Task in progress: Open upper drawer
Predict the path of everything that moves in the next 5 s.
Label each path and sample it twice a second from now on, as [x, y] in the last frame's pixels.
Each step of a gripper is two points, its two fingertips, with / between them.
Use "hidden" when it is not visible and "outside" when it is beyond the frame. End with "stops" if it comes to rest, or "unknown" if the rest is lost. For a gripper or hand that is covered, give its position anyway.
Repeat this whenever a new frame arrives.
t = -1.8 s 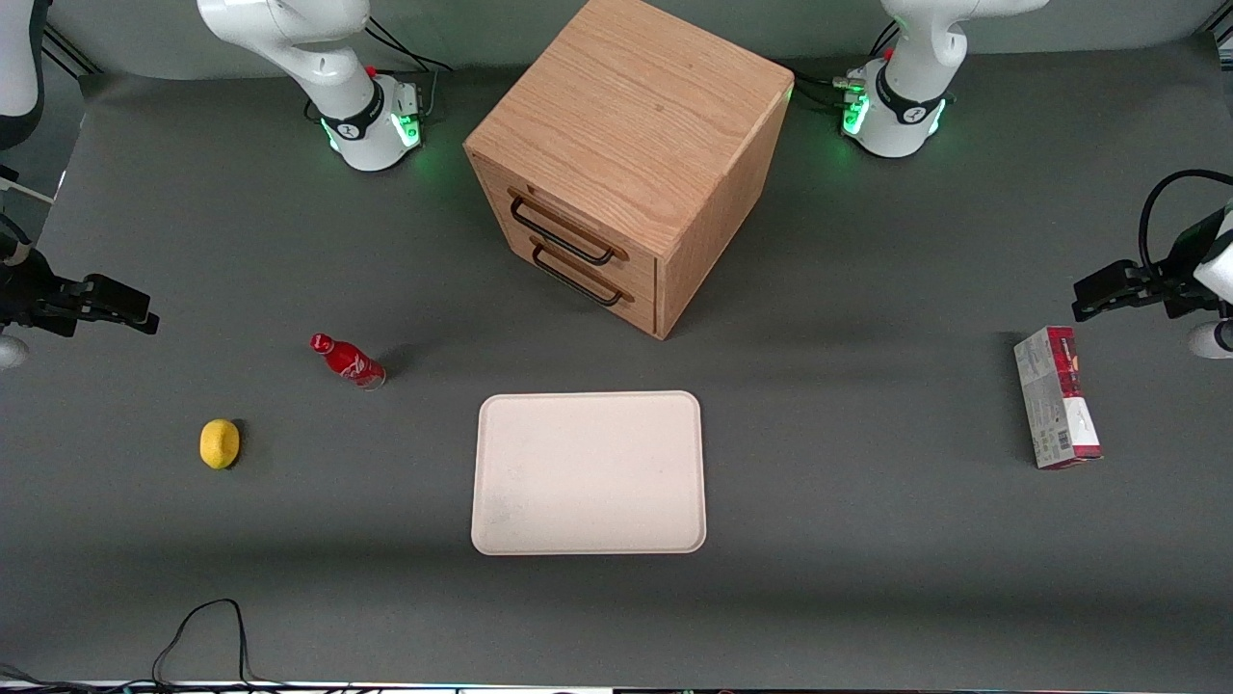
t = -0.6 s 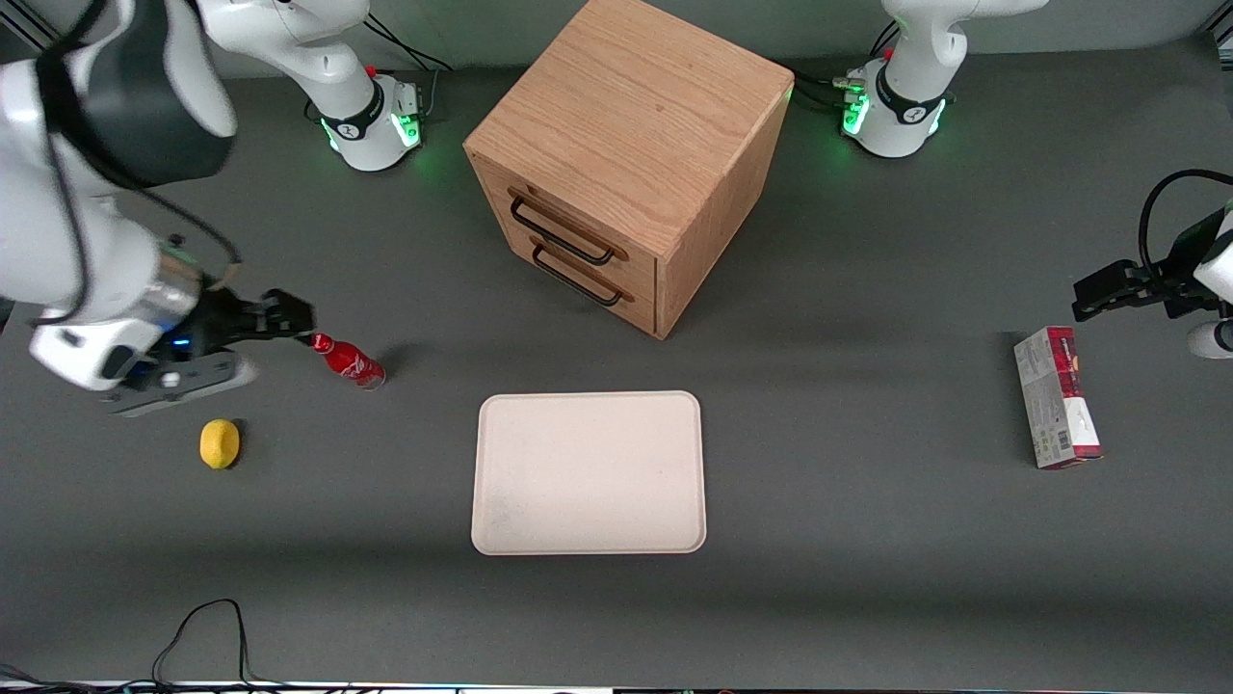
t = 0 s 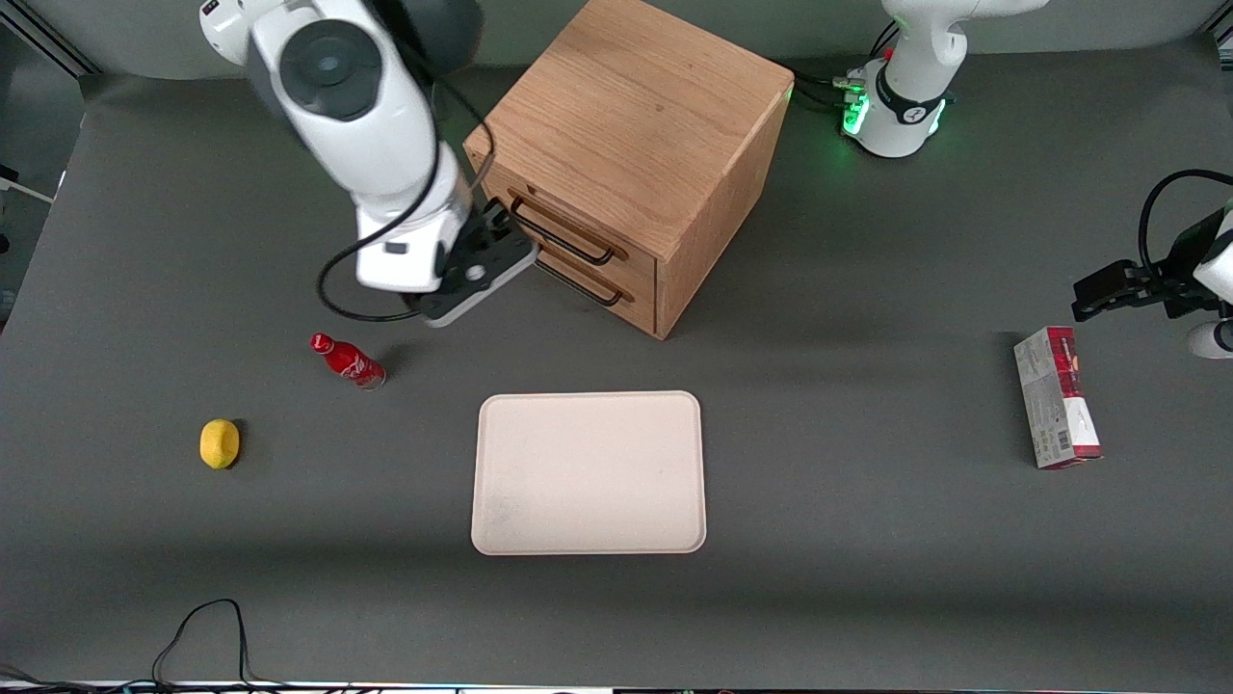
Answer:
wooden upper drawer with black handle: [603, 156] [603, 156] [603, 156] [603, 156] [603, 156] [603, 156] [603, 156] [601, 159] [599, 162] [581, 189] [566, 210]
gripper: [446, 304]/[505, 261] [495, 297]/[542, 248] [507, 270]/[549, 217] [512, 264]/[551, 212] [526, 269]/[563, 220] [522, 274]/[558, 225] [521, 282]/[556, 234] [522, 286]/[557, 239] [518, 299]/[553, 252] [509, 332]/[546, 285] [485, 351]/[524, 304]

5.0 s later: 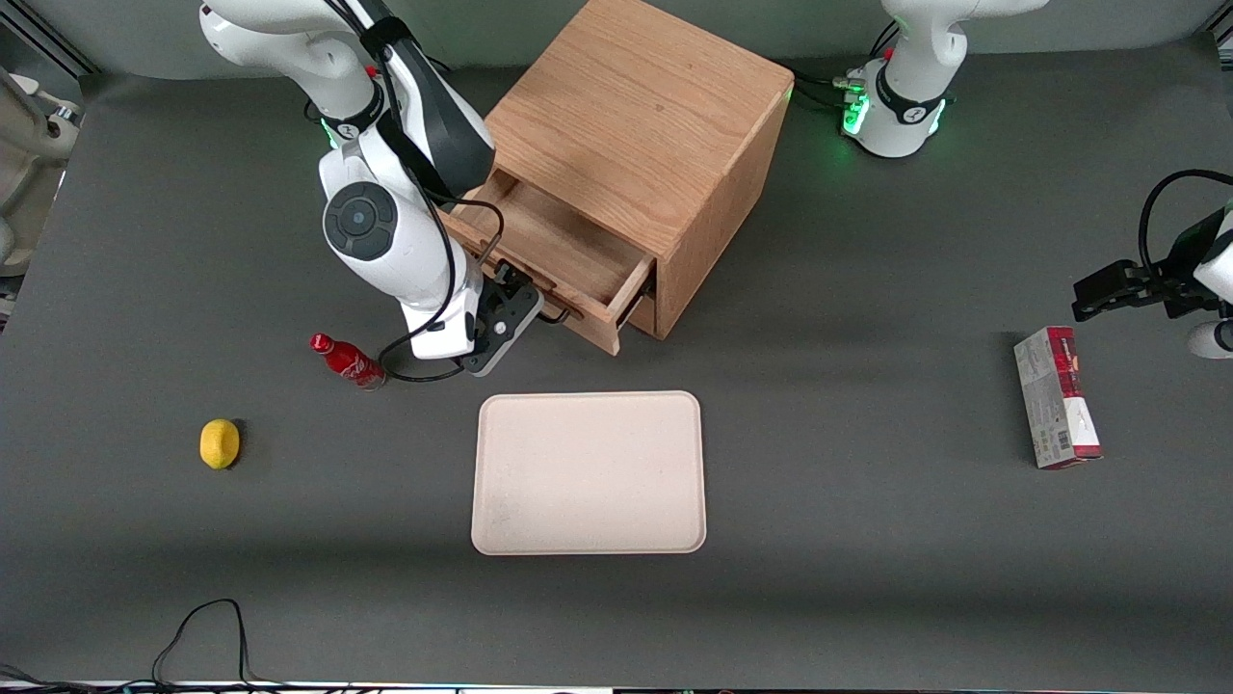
wooden upper drawer with black handle: [566, 210] [556, 225] [546, 241] [535, 256] [526, 270] [517, 284] stops
gripper: [485, 351]/[524, 304] [467, 363]/[506, 316] [453, 378]/[493, 331] [433, 398]/[475, 351] [415, 421]/[457, 372] [403, 432]/[445, 384] [385, 427]/[428, 376] [322, 420]/[375, 368] [207, 382]/[280, 354] [127, 369]/[202, 356] [75, 336]/[150, 328]

